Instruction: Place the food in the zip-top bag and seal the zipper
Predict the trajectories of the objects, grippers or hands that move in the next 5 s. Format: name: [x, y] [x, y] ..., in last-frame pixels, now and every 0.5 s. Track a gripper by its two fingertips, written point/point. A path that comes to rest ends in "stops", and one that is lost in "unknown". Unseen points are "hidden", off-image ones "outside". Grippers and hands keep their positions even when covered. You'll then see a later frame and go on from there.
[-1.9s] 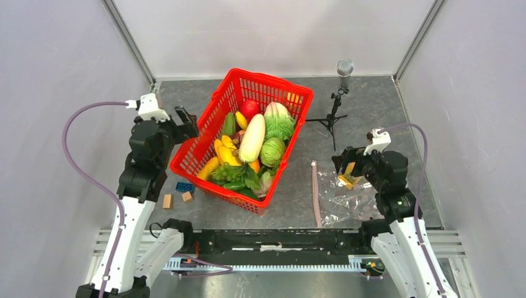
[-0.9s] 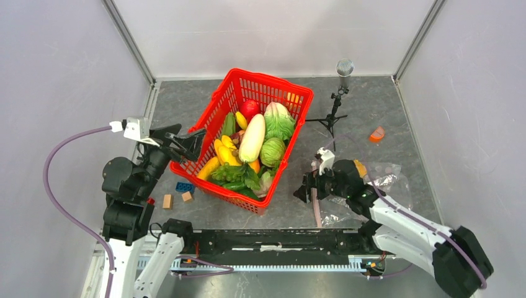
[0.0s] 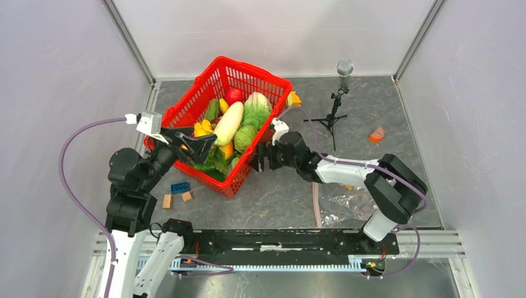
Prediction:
clear zip-top bag: [360, 193] [360, 193] [360, 193] [360, 193] [361, 192] [362, 191] [356, 183] [354, 181] stops
robot's left gripper: [195, 127]/[215, 133] [208, 132]/[225, 141] [210, 133]/[227, 142] [211, 134]/[227, 143] [211, 135]/[228, 144] [215, 137]/[230, 148] [250, 153]/[260, 167] [283, 170]/[298, 183] [302, 177]/[316, 186] [305, 176]/[318, 184] [307, 180]/[318, 187]
robot's right gripper: [251, 162]/[268, 156] [291, 162]/[309, 158] [313, 177]/[323, 174] [315, 184]/[323, 182] [316, 186]/[323, 185] [323, 185]/[323, 185] [319, 171]/[319, 171] stops

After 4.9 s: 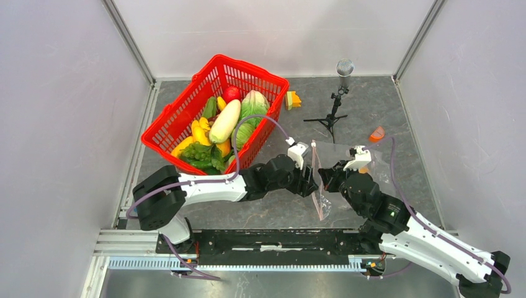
clear zip-top bag: [351, 180] [345, 179] [346, 176] [345, 174] [342, 170] [334, 162] [336, 160] [342, 157] [343, 156] [340, 159] [337, 161]
robot's left gripper: [306, 180]/[318, 187] [307, 182]/[307, 182] [310, 173]/[310, 173] [311, 174]/[311, 174] [307, 172]/[307, 172] [285, 162]/[285, 162] [295, 167]/[297, 168] [288, 158]/[303, 166] [239, 124]/[261, 131] [204, 126]/[227, 126] [214, 134]/[229, 134]
robot's right gripper: [320, 169]/[320, 169] [321, 167]/[321, 167] [324, 166]/[325, 166] [319, 170]/[327, 168] [315, 170]/[315, 170] [330, 165]/[330, 165] [330, 164]/[330, 164] [331, 159]/[331, 159] [324, 157]/[324, 157] [316, 160]/[316, 160] [316, 161]/[316, 161]

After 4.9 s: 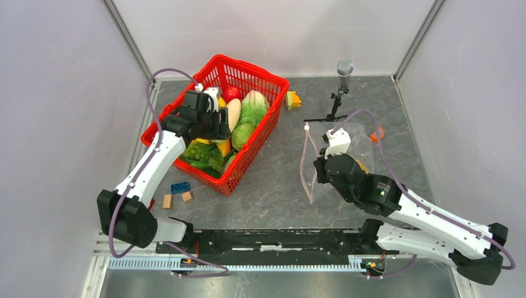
clear zip-top bag: [337, 161] [338, 161] [337, 160] [340, 157] [340, 156] [335, 160] [331, 167] [329, 169] [336, 166] stops
white radish with green leaves: [221, 130] [219, 113] [255, 137] [283, 177] [279, 183] [286, 176] [294, 168] [299, 166] [305, 172] [307, 167] [311, 179]
robot's left gripper: [214, 134]/[229, 134] [212, 121]/[227, 124] [247, 144]/[255, 153] [272, 181]/[279, 192] [266, 187]/[278, 196] [271, 180]/[285, 188] [280, 171]/[294, 178] [284, 170]/[298, 179] [287, 174]/[299, 184] [288, 170]/[300, 180] [289, 159]/[305, 173]
robot's right gripper: [316, 161]/[316, 161] [316, 162]/[316, 162] [315, 161]/[315, 161] [318, 160]/[318, 160] [319, 159]/[319, 159] [312, 162]/[312, 162] [301, 175]/[301, 175] [300, 175]/[300, 175] [310, 166]/[310, 166] [301, 170]/[301, 170] [307, 168]/[307, 168]

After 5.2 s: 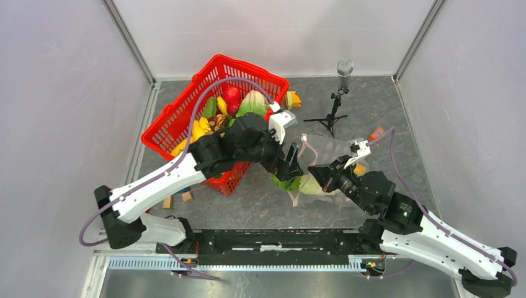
clear zip-top bag: [335, 170] [352, 159] [333, 160] [326, 173] [324, 175] [325, 175] [325, 175] [326, 175] [327, 174] stops
white radish with green leaves: [313, 184] [338, 171] [333, 180] [327, 190] stops
brown longan bunch: [216, 128] hidden [216, 128] hidden [216, 128] [216, 128] [216, 128] [217, 127] [220, 125] [232, 126] [254, 140]
robot's left gripper: [286, 157]/[302, 172] [247, 139]/[266, 155] [249, 144]/[270, 157] [225, 133]/[249, 140] [211, 122]/[234, 123] [208, 120]/[230, 120] [220, 119]/[232, 122] [222, 120]/[222, 120] [219, 110]/[219, 110] [228, 105]/[228, 105] [242, 122]/[242, 122]
robot's right gripper: [309, 166]/[309, 166] [354, 144]/[354, 144] [315, 150]/[315, 150] [305, 168]/[305, 168] [304, 171]/[304, 171] [302, 172]/[302, 172] [302, 172]/[302, 172] [303, 172]/[303, 172] [304, 172]/[304, 172] [308, 169]/[308, 169] [310, 166]/[310, 166]

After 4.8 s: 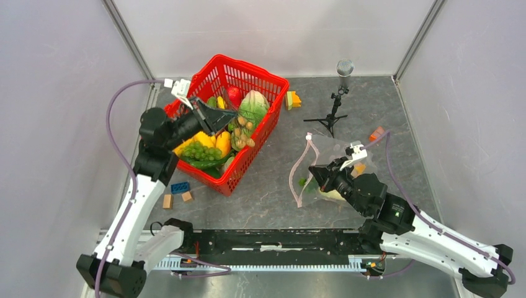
clear zip-top bag: [330, 171] [327, 171] [324, 170] [320, 171] [318, 172] stops
white radish with green leaves: [329, 189] [327, 190] [324, 191] [320, 192] [319, 192] [317, 193] [316, 194] [317, 194] [319, 194] [317, 195] [314, 195]
brown longan bunch: [242, 129] [269, 152] [286, 166] [288, 166] [286, 166] [287, 164] [292, 164] [296, 165] [298, 166] [300, 166] [302, 168]
robot's left gripper: [237, 112]/[237, 112] [272, 144]/[272, 144] [282, 147]/[282, 147] [285, 151]/[285, 151] [287, 153]/[287, 153] [286, 148]/[286, 148] [293, 151]/[293, 151] [303, 156]/[303, 156] [301, 157]/[301, 157] [303, 158]/[303, 158] [307, 155]/[307, 155]
robot's right gripper: [310, 166]/[310, 166] [308, 164]/[308, 164] [305, 164]/[305, 164] [303, 165]/[303, 165] [300, 165]/[300, 165] [300, 166]/[300, 166] [297, 168]/[297, 168] [302, 166]/[302, 166] [304, 166]/[304, 166] [305, 165]/[305, 165] [307, 161]/[307, 161]

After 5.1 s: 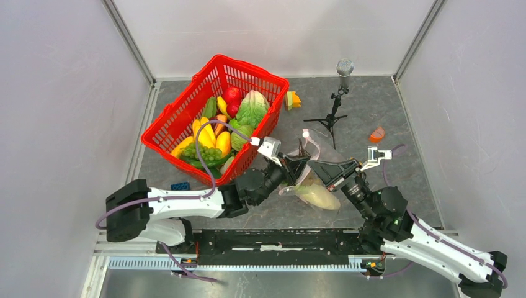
clear zip-top bag: [313, 172] [304, 171] [300, 170] [318, 164] [320, 161] [329, 162] [323, 168] [316, 168] stops
white radish with green leaves: [312, 194] [299, 194] [292, 193] [320, 180] [313, 178] [330, 177] [317, 184] [313, 185] stops
brown longan bunch: [302, 169] [304, 176] [306, 179] [330, 171] [327, 171] [340, 168] [330, 173] stops
green napa cabbage: [253, 109] [253, 109] [253, 109] [253, 109] [253, 109] [253, 109] [253, 109] [253, 109] [253, 108] [249, 105] [233, 108]
robot's left gripper: [308, 157]/[308, 157] [298, 149]/[318, 163] [291, 147]/[311, 164] [259, 142]/[282, 156] [243, 140]/[268, 152] [223, 117]/[249, 119] [223, 110]/[244, 109] [236, 120]/[253, 122] [247, 115]/[247, 115] [243, 111]/[243, 111] [235, 102]/[235, 102]
robot's right gripper: [308, 161]/[308, 161] [316, 157]/[316, 157] [319, 159]/[319, 159] [328, 147]/[328, 147] [335, 147]/[335, 147] [341, 150]/[341, 150] [339, 153]/[339, 153] [332, 151]/[332, 151] stops

